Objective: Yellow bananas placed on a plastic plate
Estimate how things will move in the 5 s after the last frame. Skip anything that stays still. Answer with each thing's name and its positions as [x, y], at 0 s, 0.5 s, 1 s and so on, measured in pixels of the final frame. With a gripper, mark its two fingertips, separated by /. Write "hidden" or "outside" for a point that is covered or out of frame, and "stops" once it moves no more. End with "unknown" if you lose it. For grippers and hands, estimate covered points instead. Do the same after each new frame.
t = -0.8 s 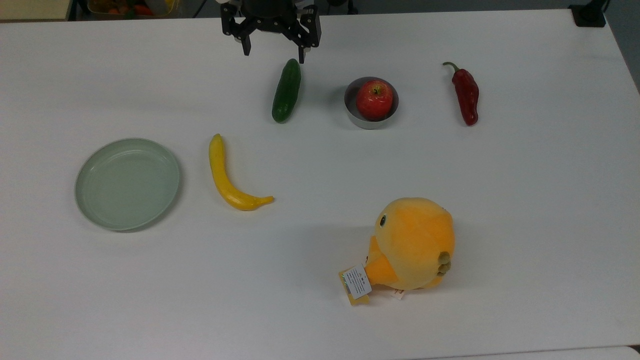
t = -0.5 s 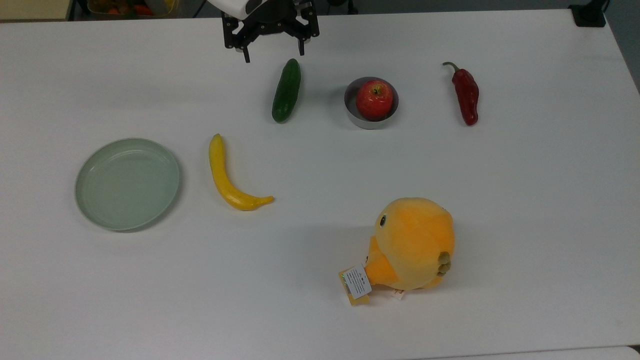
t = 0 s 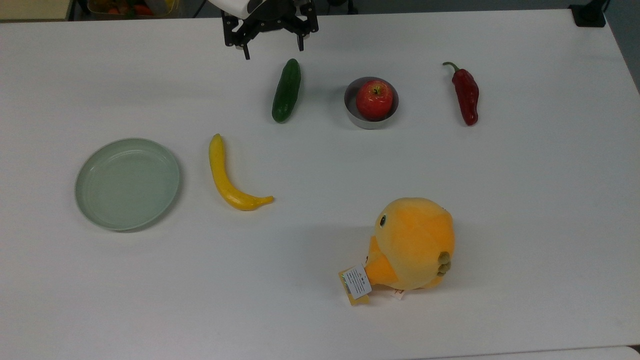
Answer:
yellow banana: [229, 181] [229, 181] [229, 181] [229, 181] [229, 181] [226, 182] [218, 188] [181, 188] [132, 180] [128, 184] [127, 184]
gripper: [249, 55]/[298, 47] [245, 57]/[294, 49] [213, 103]/[261, 100] [187, 136]/[233, 135] [190, 166]/[233, 165] [205, 170]/[219, 170] [202, 176]/[216, 176] [171, 174]/[186, 176] [120, 160]/[135, 164] [110, 158]/[136, 165] [98, 150]/[144, 162]

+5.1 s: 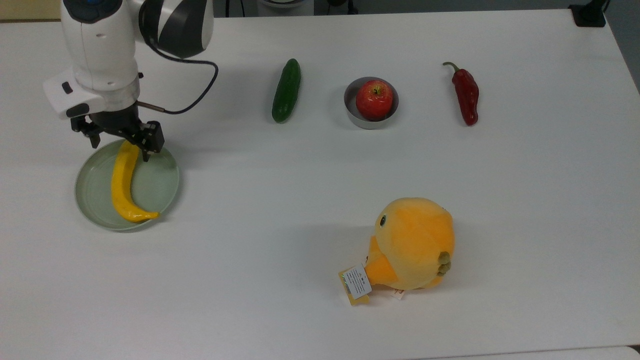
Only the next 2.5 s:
gripper: [99, 147]/[145, 159] [147, 106]/[197, 115] [224, 75]/[276, 81] [257, 66]/[307, 68] [262, 67]/[310, 68] [256, 65]/[304, 64]

